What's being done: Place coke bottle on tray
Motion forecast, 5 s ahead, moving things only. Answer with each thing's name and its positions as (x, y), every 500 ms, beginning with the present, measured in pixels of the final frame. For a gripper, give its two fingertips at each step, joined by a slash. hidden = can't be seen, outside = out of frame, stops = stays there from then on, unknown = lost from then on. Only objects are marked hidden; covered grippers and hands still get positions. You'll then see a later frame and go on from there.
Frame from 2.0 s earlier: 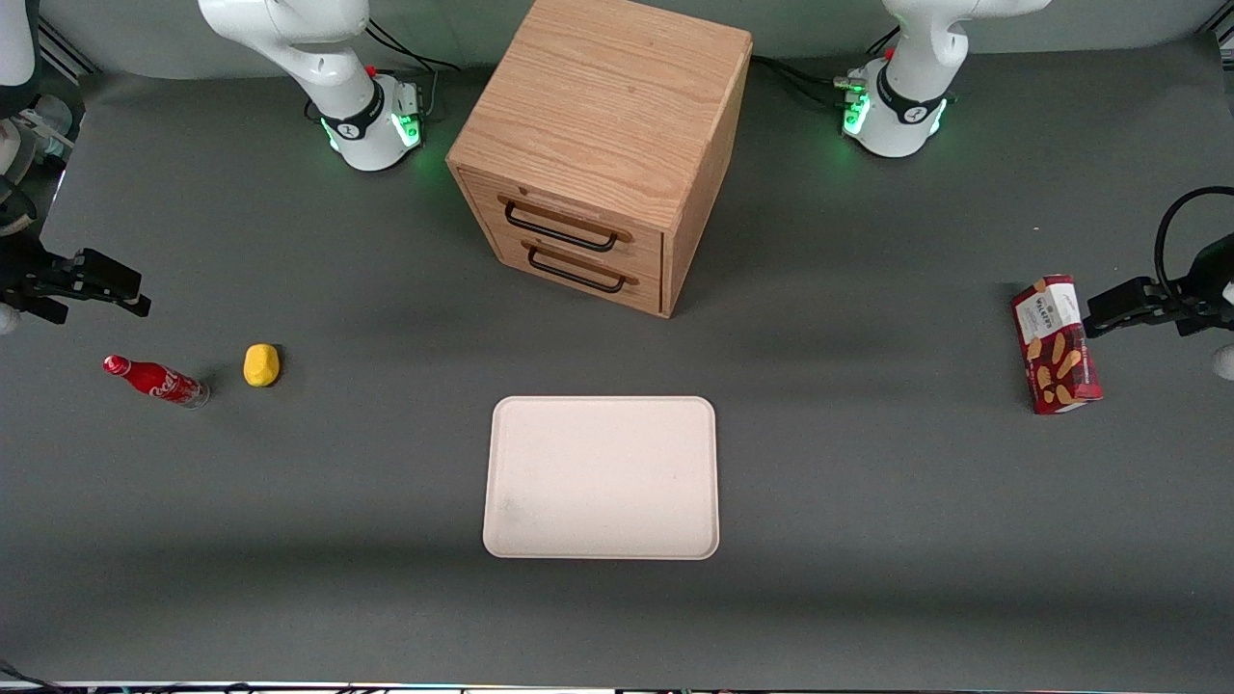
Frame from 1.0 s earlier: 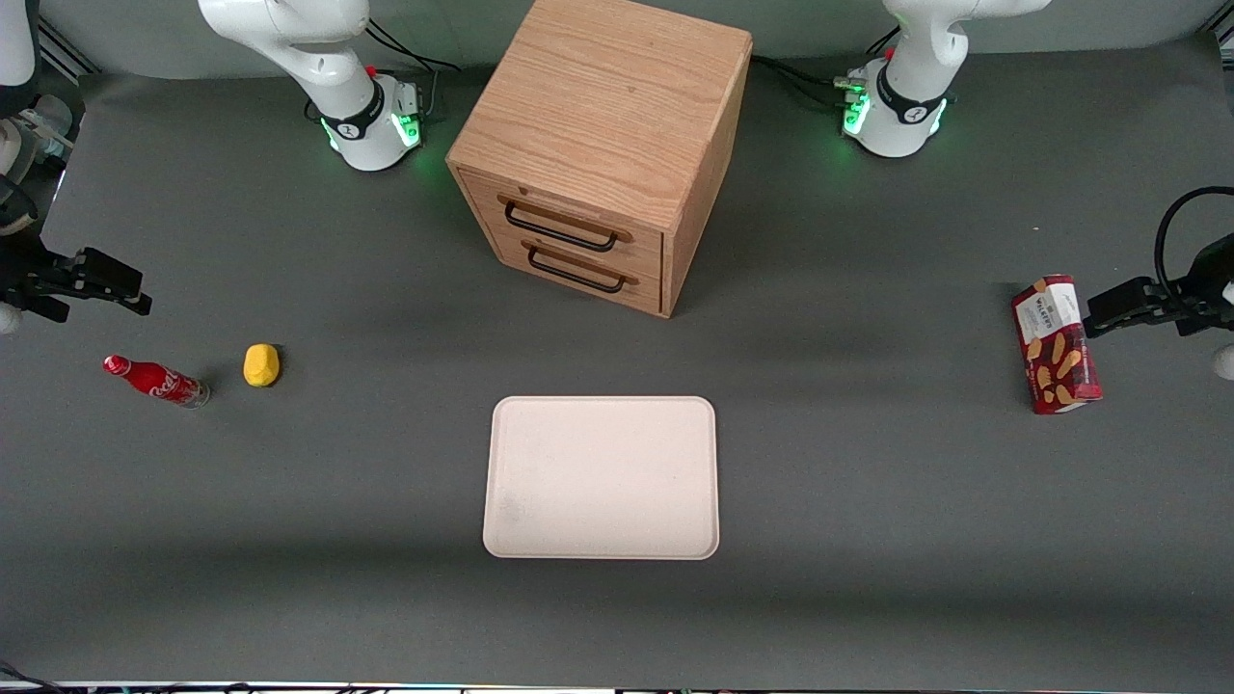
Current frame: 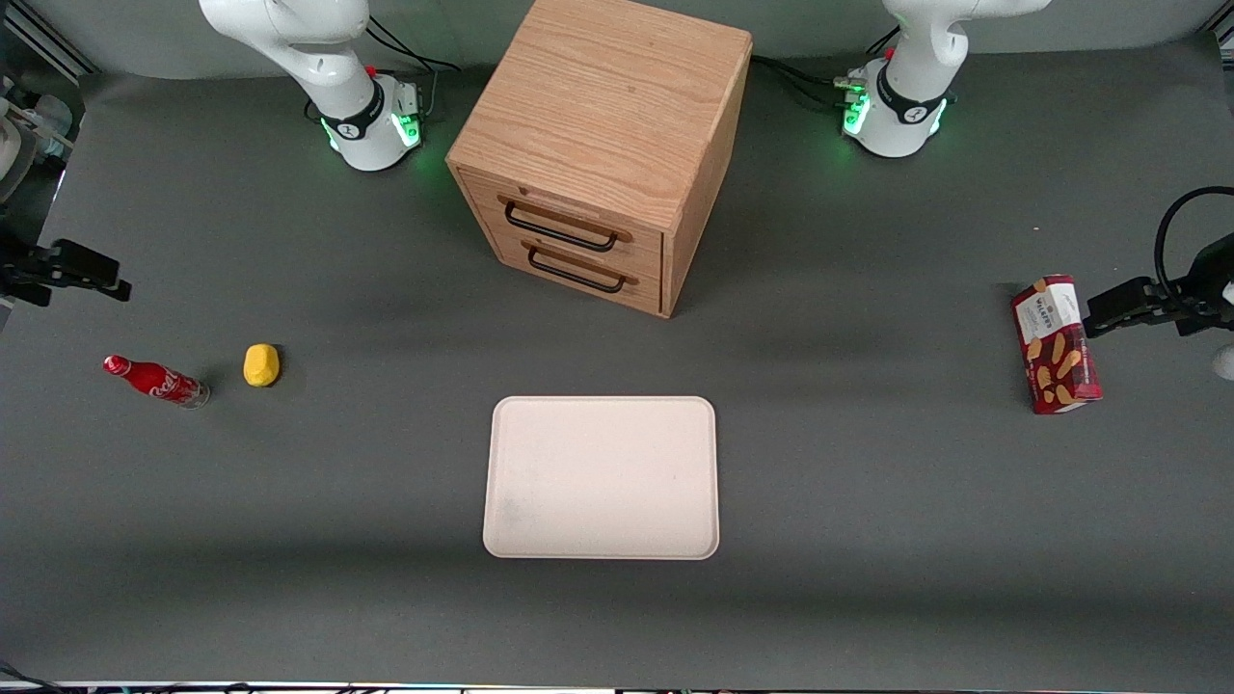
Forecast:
gripper: (57, 300)/(130, 295) outside/(45, 276) outside/(2, 263) outside/(24, 291) (1, 342)/(67, 333) (59, 359)/(118, 350) (89, 364)/(144, 355) (98, 367)/(151, 358) (95, 371)/(149, 361) (116, 373)/(143, 367) (121, 372)/(138, 369)

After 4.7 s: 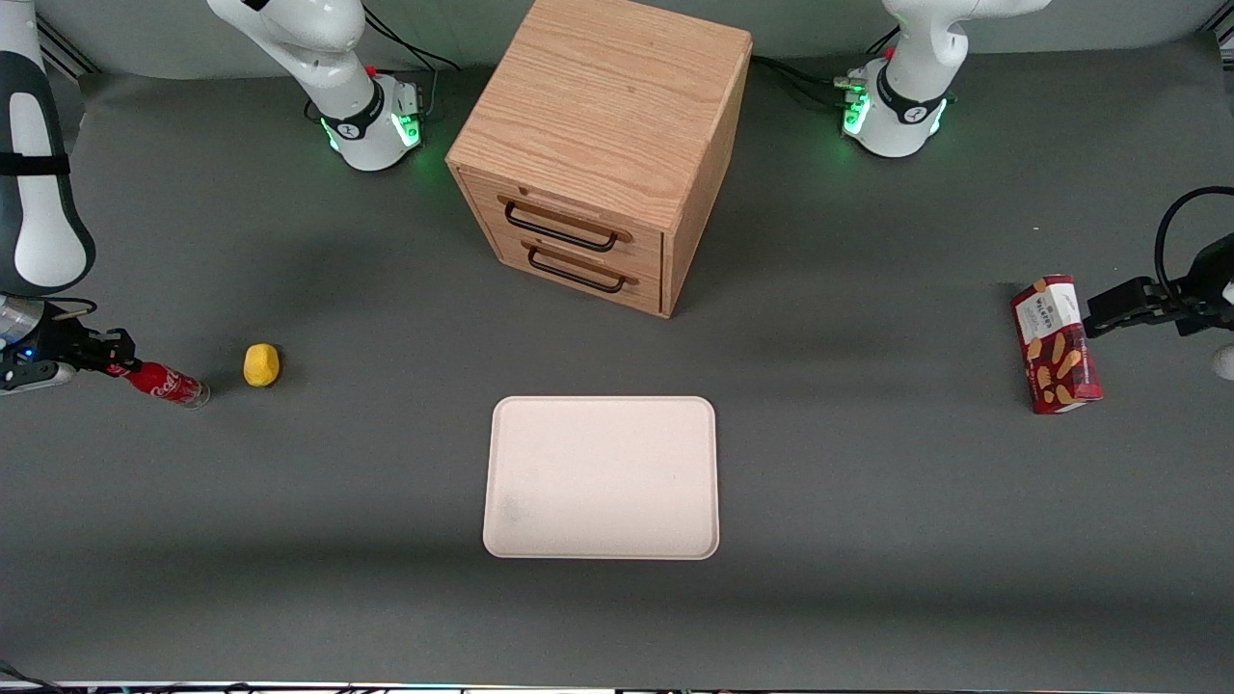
red coke bottle: (162, 384) (132, 367) (101, 351) (33, 311) (47, 303) (161, 310) (293, 325) (429, 342) (472, 397) (498, 447) (503, 459)
gripper: (121, 372)/(139, 369) (113, 372)/(131, 368) (51, 339)/(71, 334) outside outside (97, 292)/(122, 290) (267, 304)/(292, 304) (397, 318)/(421, 323) (444, 372)/(466, 376) (472, 434)/(493, 439) (482, 447)/(501, 452)

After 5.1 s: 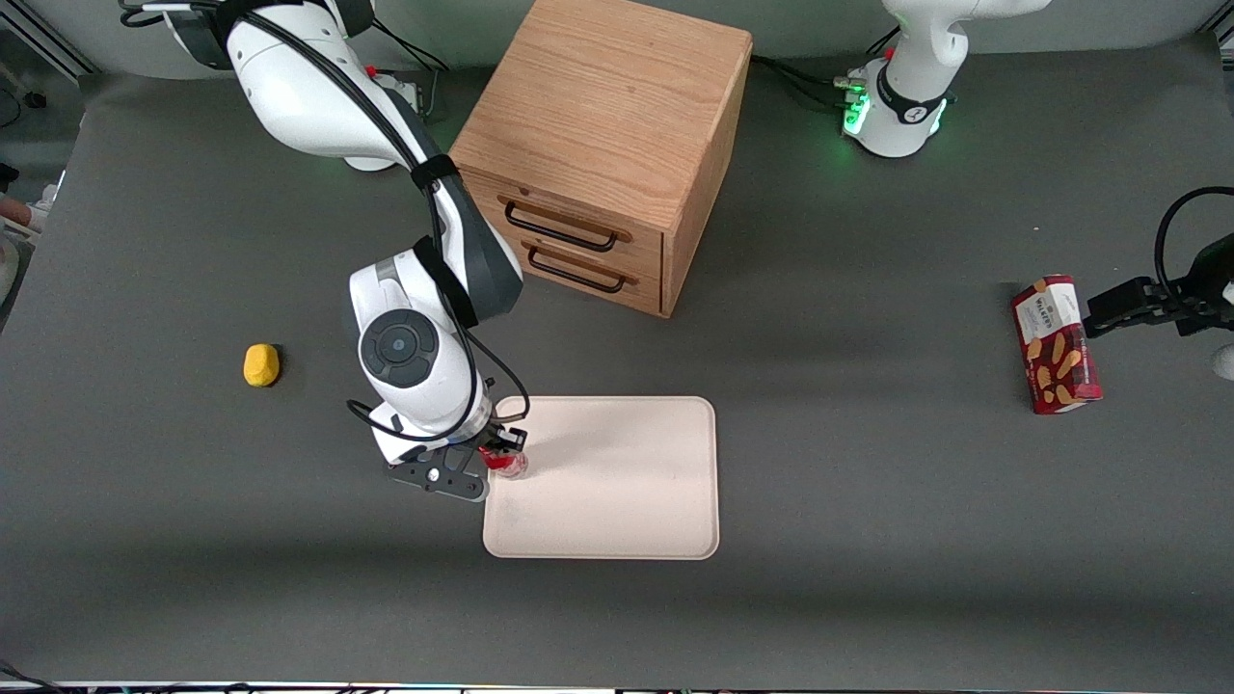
gripper: (482, 445)/(500, 450) (485, 449)/(504, 454) (476, 442)/(520, 455) (450, 407)/(510, 424) (377, 319)/(443, 336) (237, 275)/(304, 285) (129, 277)/(200, 280) (88, 281)/(158, 285) (83, 285)/(156, 290) stops

